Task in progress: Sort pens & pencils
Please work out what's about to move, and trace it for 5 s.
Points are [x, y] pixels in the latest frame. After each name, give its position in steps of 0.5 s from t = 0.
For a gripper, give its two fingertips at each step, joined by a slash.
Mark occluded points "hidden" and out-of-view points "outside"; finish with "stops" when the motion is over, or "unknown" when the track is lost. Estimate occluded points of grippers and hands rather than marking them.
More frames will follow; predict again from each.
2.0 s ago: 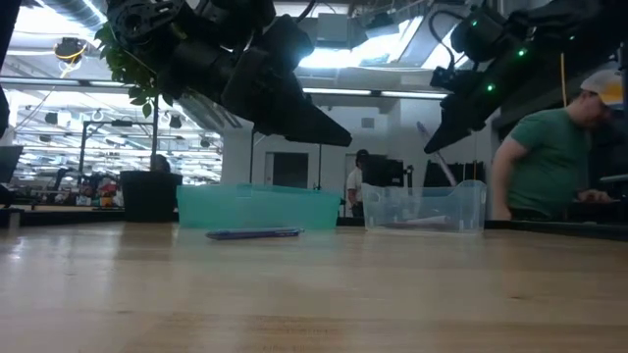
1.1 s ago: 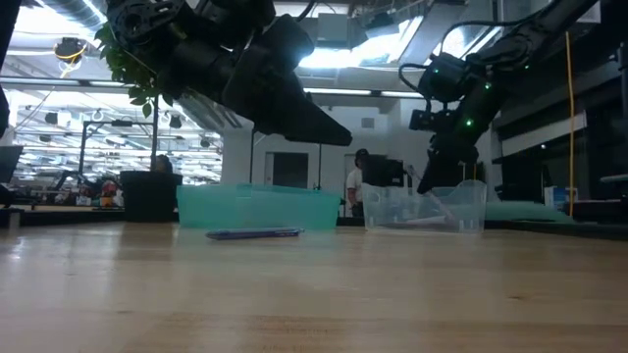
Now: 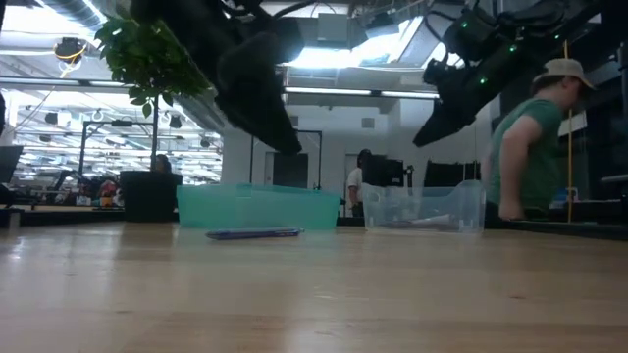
blue-purple pen: [254, 233] [254, 233] [254, 233] [254, 233] [255, 233] [256, 233] [284, 231] [304, 209] [298, 135] [289, 79] [337, 87]
robot's left gripper: [296, 153]/[301, 151] [260, 170]/[269, 167] [247, 188]/[257, 186] [241, 217]/[252, 217] [241, 241]/[251, 244] [237, 248]/[238, 248] [263, 236]/[264, 237] [294, 213]/[295, 214] [290, 141]/[290, 142] [284, 94]/[284, 92] [330, 101]/[330, 100]
robot's right gripper: [414, 146]/[416, 148] [404, 52]/[389, 64] [419, 90]/[404, 98] [422, 101]/[408, 108] [422, 101]/[408, 108] [422, 103]/[409, 111] [437, 135]/[421, 147] [442, 119]/[422, 133] [442, 116]/[421, 128] [439, 109]/[419, 122] [424, 112]/[409, 124]

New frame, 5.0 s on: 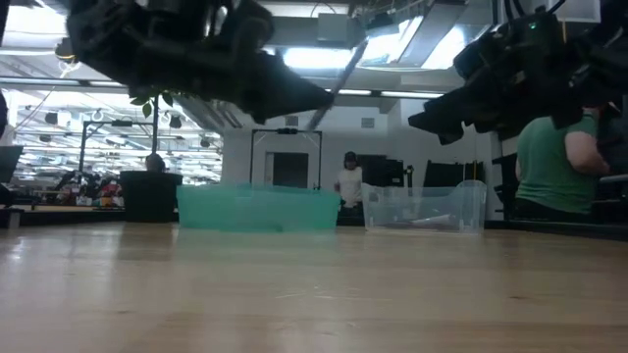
blue-purple pen: [337, 87] [374, 94] [379, 95] [384, 95] [390, 96] [414, 91] [438, 86] [453, 98] [448, 112] [450, 124] [444, 140]
robot's left gripper: [330, 101]/[330, 100] [365, 109]/[366, 108] [382, 108]/[383, 107] [382, 111]/[383, 110] [382, 111]/[386, 106] [371, 115]/[374, 111] [360, 104]/[361, 100] [277, 55]/[271, 46] [258, 74]/[251, 66] [255, 72]/[247, 63] [254, 70]/[246, 61]
robot's right gripper: [424, 112]/[409, 124] [406, 105]/[392, 115] [385, 90]/[370, 100] [377, 92]/[374, 94] [378, 93]/[375, 95] [379, 94]/[376, 96] [426, 83]/[423, 85] [443, 95]/[441, 96] [436, 113]/[436, 113] [438, 126]/[439, 127] [434, 145]/[435, 145]

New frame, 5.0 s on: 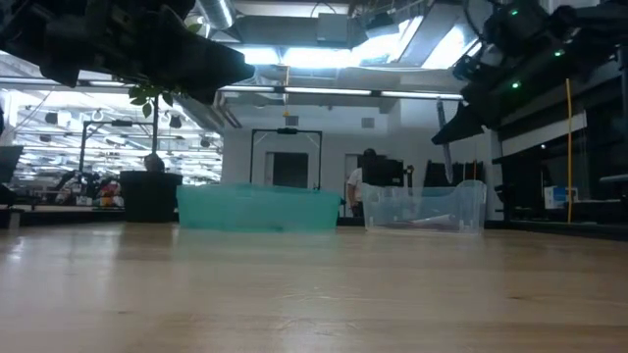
blue-purple pen: [444, 140] [434, 162] [435, 186] [435, 203] [430, 217] stops
robot's left gripper: [254, 70]/[246, 61] [254, 71]/[246, 62] [254, 71]/[246, 62] [254, 71]/[245, 62] [254, 68]/[246, 59] [211, 16]/[197, 3] outside [133, 23]/[110, 8] [131, 60]/[109, 49] [122, 63]/[96, 52] [122, 64]/[96, 53]
robot's right gripper: [434, 145]/[435, 145] [418, 162]/[419, 162] [429, 194]/[429, 194] [423, 209]/[423, 208] [417, 195]/[418, 196] [428, 107]/[422, 119] [527, 17]/[495, 42] [553, 41]/[515, 62] [529, 69]/[498, 83] [529, 81]/[498, 92] [529, 84]/[498, 98]

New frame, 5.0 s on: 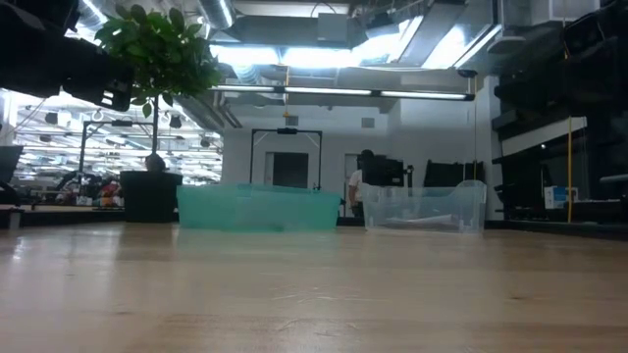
robot's left gripper: [122, 64]/[96, 53] [169, 52]/[159, 42] [182, 60]/[178, 53] stops
robot's right gripper: [529, 84]/[498, 98] [527, 84]/[497, 94] [516, 90]/[491, 99] [516, 90]/[491, 99] [522, 77]/[496, 88] [507, 78]/[488, 92] [523, 60]/[496, 75] stops

